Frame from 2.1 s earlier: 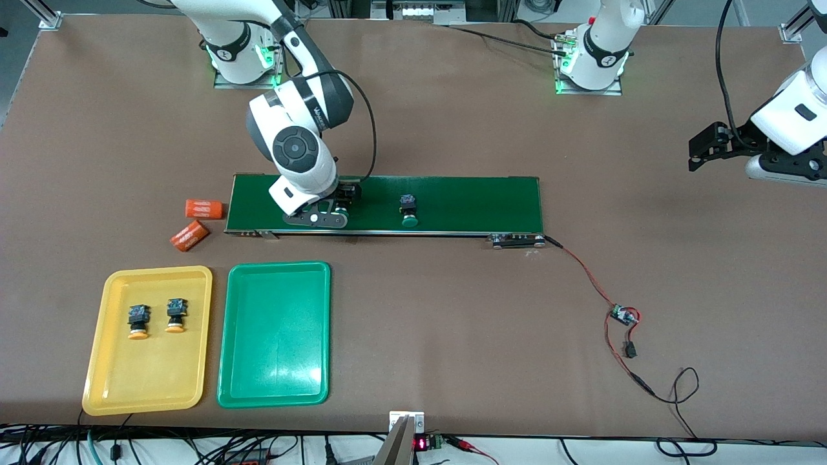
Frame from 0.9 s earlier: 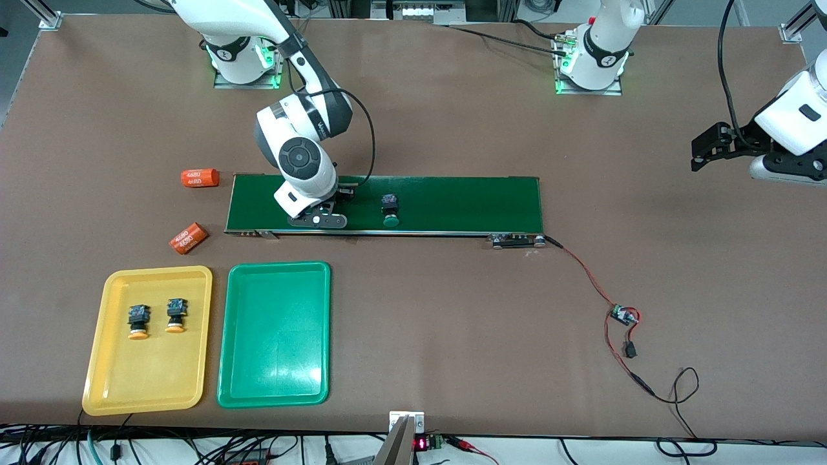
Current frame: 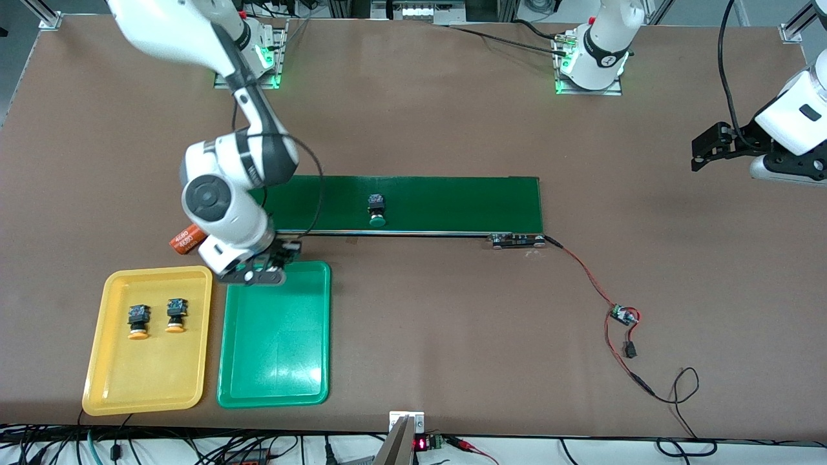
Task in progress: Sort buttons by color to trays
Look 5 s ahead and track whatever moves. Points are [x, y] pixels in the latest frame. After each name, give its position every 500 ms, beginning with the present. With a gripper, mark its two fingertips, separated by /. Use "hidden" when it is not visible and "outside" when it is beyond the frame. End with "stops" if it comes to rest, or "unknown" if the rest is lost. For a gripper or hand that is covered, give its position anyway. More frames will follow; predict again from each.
green push button with black body: [265, 264] [253, 298] [260, 309] stops
green push button with black body: [376, 209] [368, 209] [361, 209] [353, 209] [345, 209] [337, 209] [329, 209] [322, 210] [318, 211] [314, 214] [284, 262]
robot's right gripper: [274, 257]/[290, 257] [249, 301]/[265, 300] [247, 309]/[269, 308] [243, 293]/[281, 292] [266, 238]/[305, 237] [293, 211]/[331, 212] [308, 199]/[343, 200] [306, 199]/[341, 200] [311, 201]/[329, 202] [311, 214]/[326, 214] [286, 262]/[303, 262]

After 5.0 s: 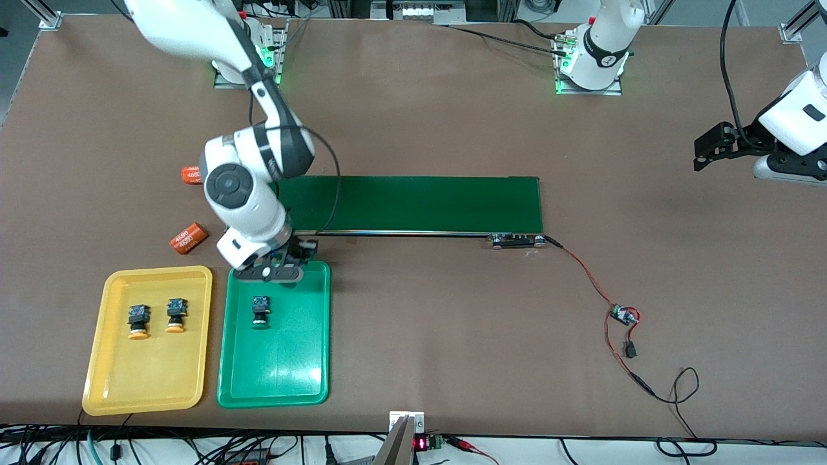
green push button with black body: [284, 262] [276, 292] [280, 304] [285, 311] stops
robot's right gripper: [286, 262]/[303, 262] [271, 293]/[287, 292] [277, 304]/[293, 302] [275, 305]/[309, 304] [257, 290]/[297, 289] [228, 260]/[270, 260] [101, 240]/[149, 243] [27, 197]/[77, 198] [40, 184]/[94, 184] [40, 166]/[94, 165] [40, 153]/[94, 151]

